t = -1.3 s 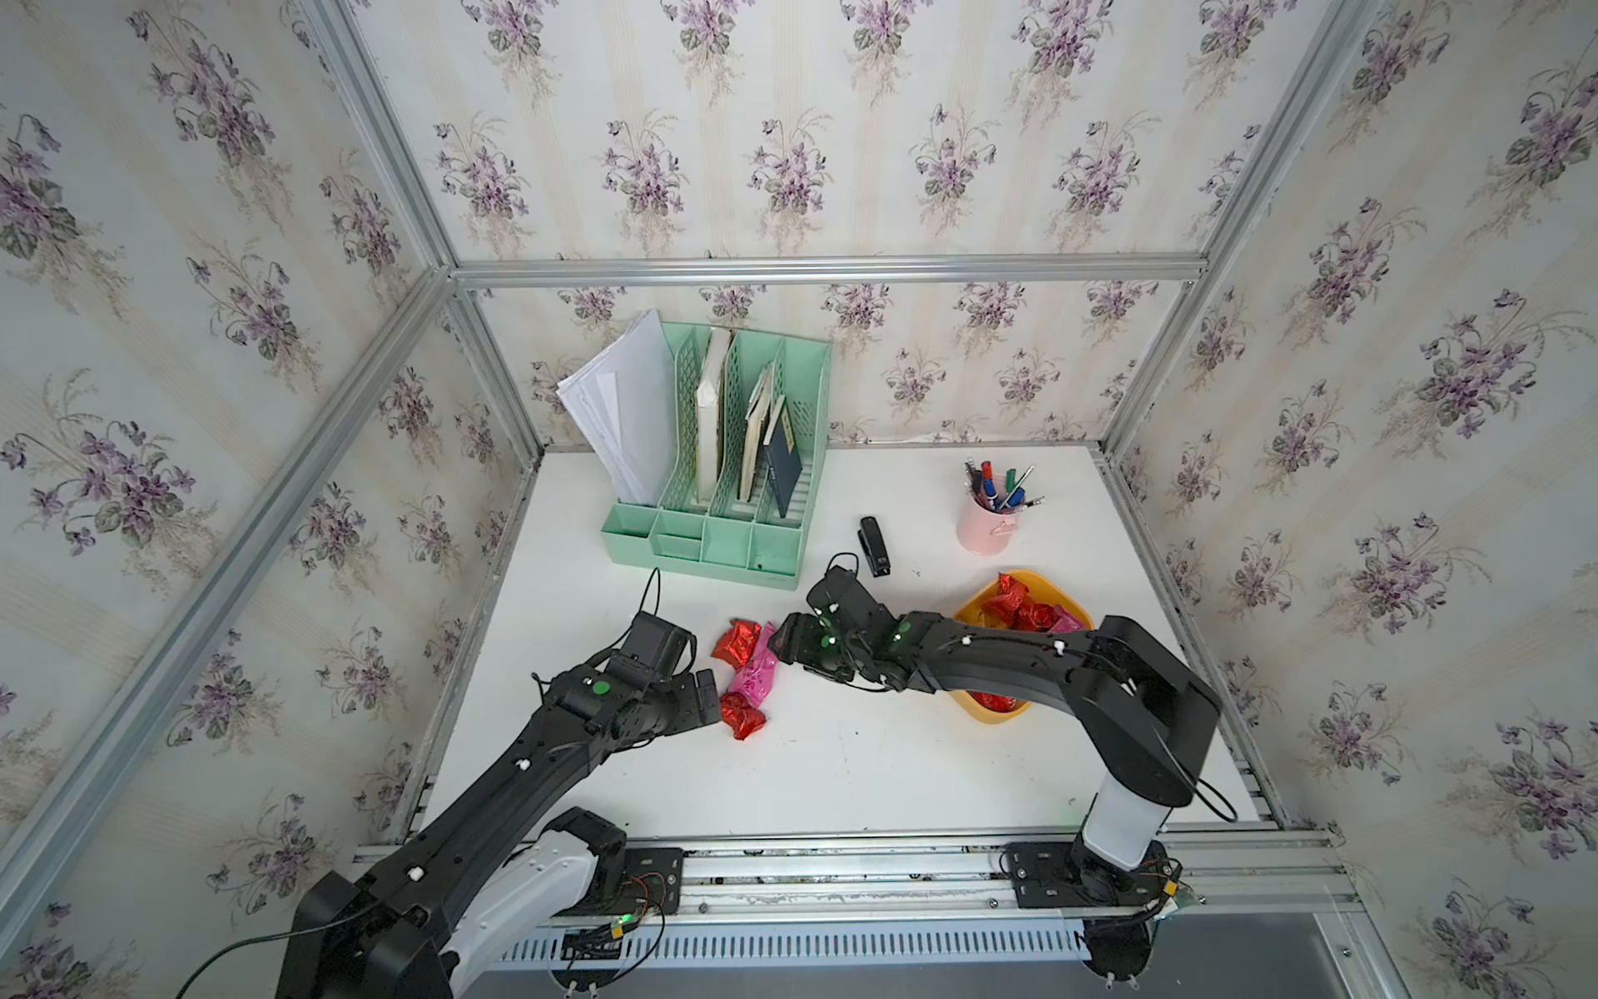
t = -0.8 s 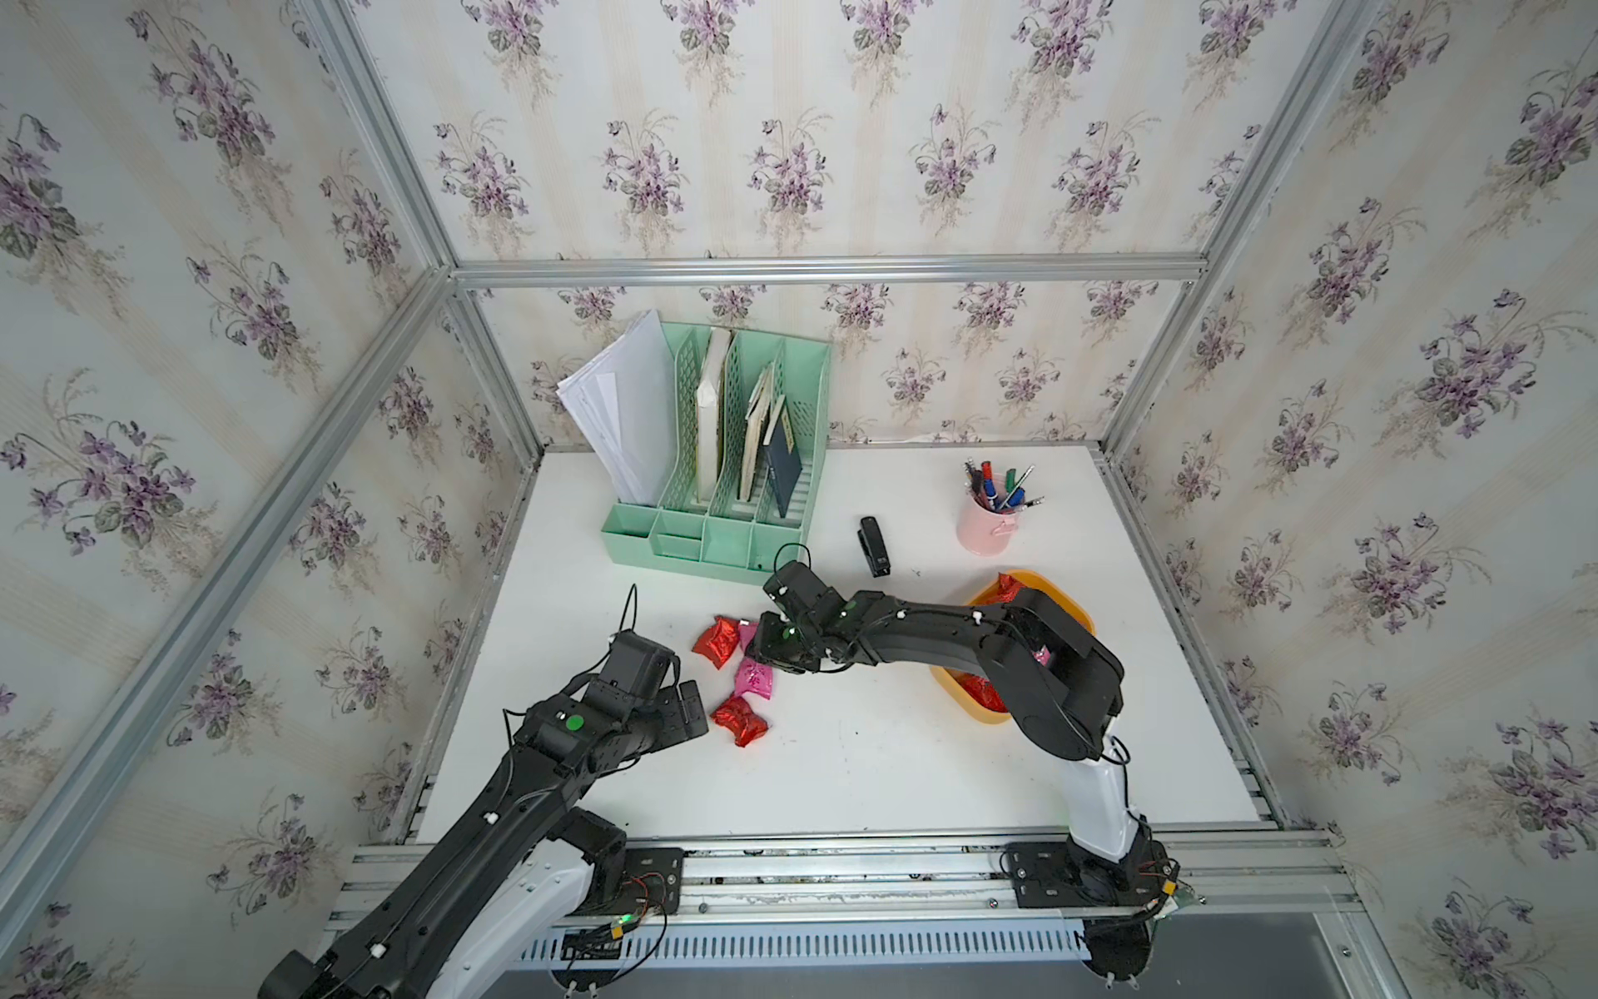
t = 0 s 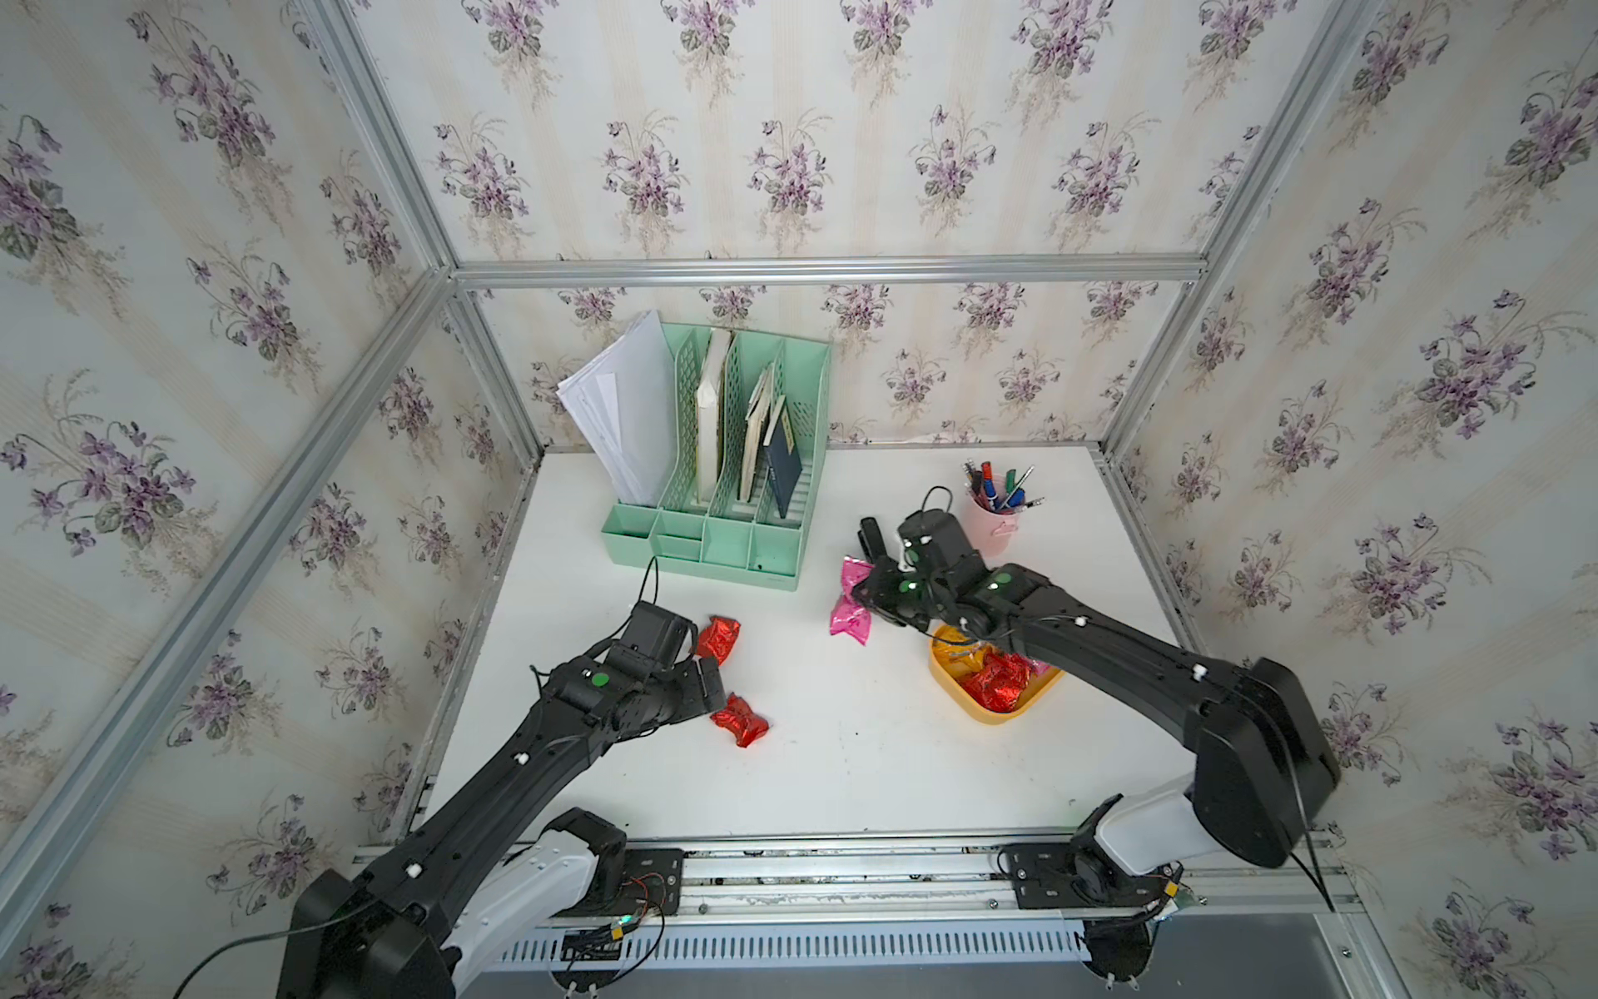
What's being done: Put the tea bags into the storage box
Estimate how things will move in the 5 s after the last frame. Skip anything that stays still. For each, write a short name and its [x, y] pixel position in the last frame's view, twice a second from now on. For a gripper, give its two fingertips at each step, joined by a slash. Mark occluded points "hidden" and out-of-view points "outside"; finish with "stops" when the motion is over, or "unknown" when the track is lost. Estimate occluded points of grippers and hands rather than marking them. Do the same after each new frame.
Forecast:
pink tea bag: [851, 602] [1031, 627] [1044, 639] [1049, 652] stops
red tea bag: [739, 719] [739, 719] [739, 719] [739, 719] [739, 719] [739, 719] [739, 719] [742, 717] [824, 652] [1016, 602] [1019, 603]
robot's left gripper: [657, 708]/[720, 687] [692, 674]/[753, 658] [697, 677]/[757, 659] [693, 677]/[754, 659] [691, 669]/[752, 652] [660, 695]/[722, 675] [631, 729]/[692, 700] [628, 735]/[689, 705] [644, 706]/[705, 680] [677, 664]/[737, 645] [685, 628]/[745, 623]
robot's right gripper: [853, 592]/[861, 596] [1033, 609]/[1039, 617] [1050, 630]/[1056, 637] [1054, 605]/[1083, 638] [1010, 623]/[1035, 649] [836, 698]/[864, 701] [730, 709]/[759, 700] [740, 713]/[742, 712] [828, 645]/[830, 645] [1027, 597]/[1029, 598] [1032, 595]/[1047, 609]

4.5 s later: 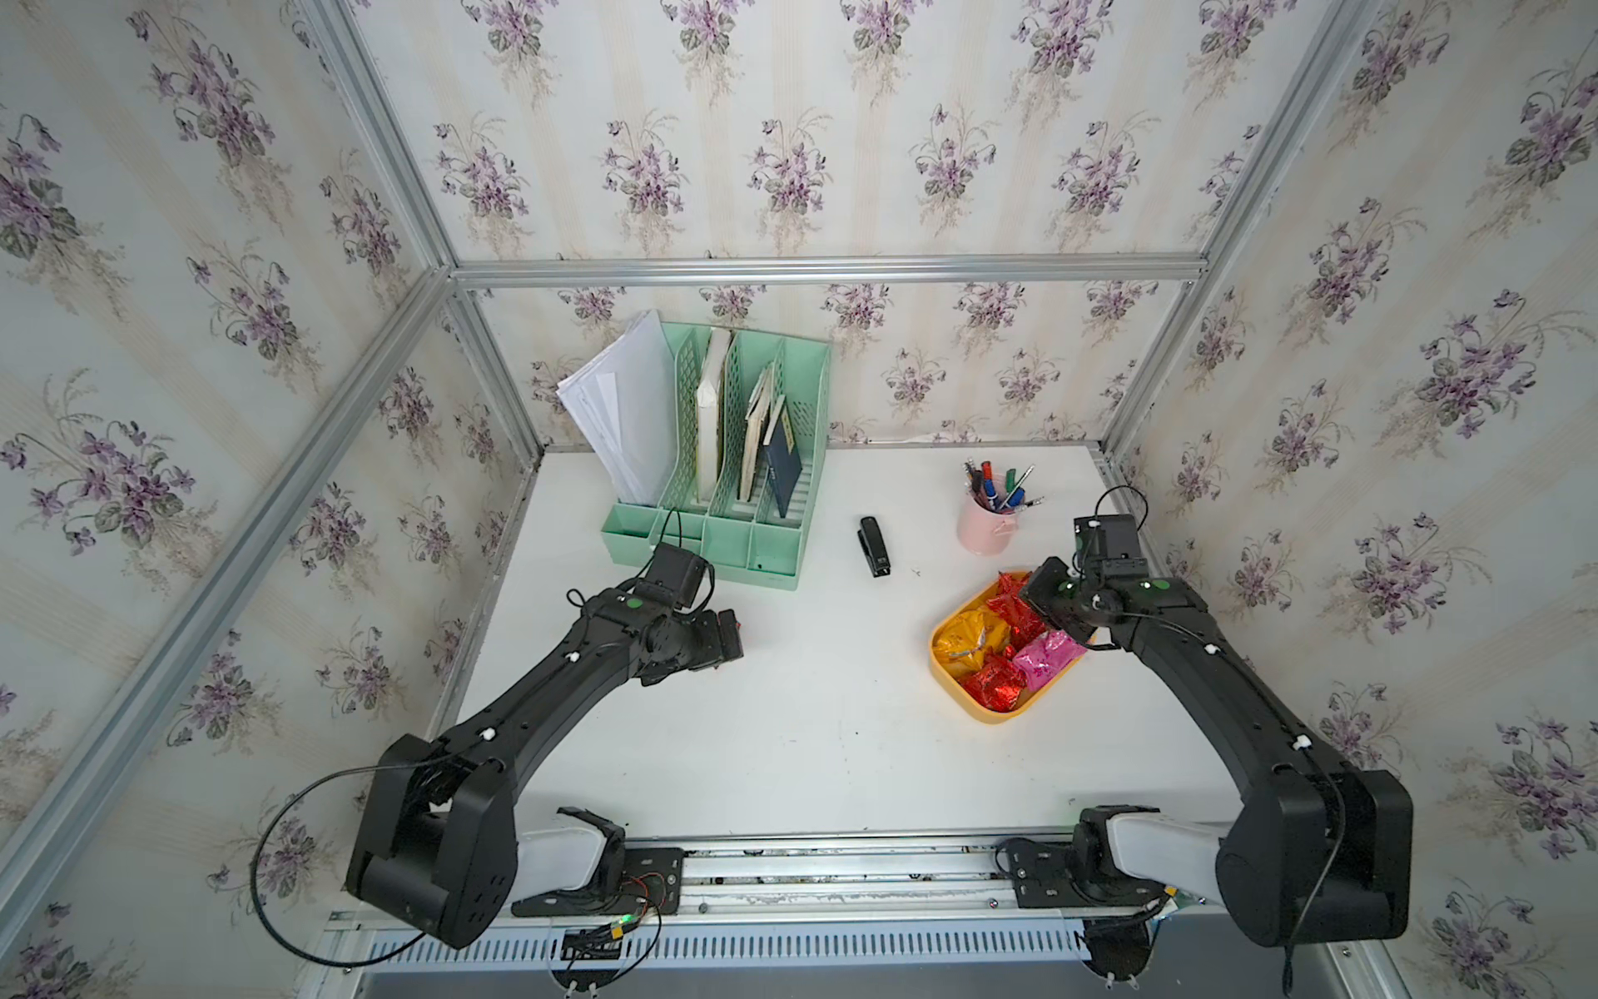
red tea bag: hidden hidden [713, 644] [712, 644] [718, 643] [810, 653] [953, 642] hidden [1004, 644] stops
robot's left gripper: [677, 663]/[737, 645] [685, 628]/[745, 623] [686, 641]/[745, 642] [698, 640]/[727, 643] [713, 642]/[730, 643] [789, 644]/[808, 646] [945, 648]/[967, 655] [1009, 637]/[1031, 646] [965, 601]/[1022, 627] [723, 576]/[782, 596] [577, 606]/[641, 602]
robot's right gripper: [1027, 597]/[1029, 598] [1032, 595]/[1047, 609] [1013, 572]/[1042, 594] [1012, 592]/[1041, 615] [1016, 608]/[1044, 634] [1018, 612]/[1047, 641] [1090, 593]/[1116, 631] [1093, 608]/[1122, 646] [1099, 602]/[1129, 633] [1099, 602]/[1130, 625] [1050, 591]/[1097, 609]

